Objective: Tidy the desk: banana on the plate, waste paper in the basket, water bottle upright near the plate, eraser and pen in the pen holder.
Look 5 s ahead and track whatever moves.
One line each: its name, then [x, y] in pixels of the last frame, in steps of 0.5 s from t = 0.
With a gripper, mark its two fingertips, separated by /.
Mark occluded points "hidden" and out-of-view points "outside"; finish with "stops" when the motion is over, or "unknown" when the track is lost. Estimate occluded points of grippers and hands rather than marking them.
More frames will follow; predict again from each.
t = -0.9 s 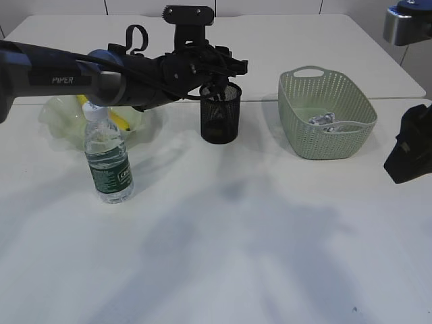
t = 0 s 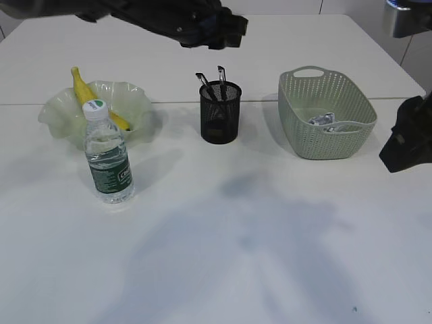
robot's left gripper: [227, 38]/[242, 38] [96, 21]/[113, 21] outside outside outside stops
robot's right gripper: [393, 163]/[422, 148] [390, 145]/[419, 130] outside outside outside outside stops

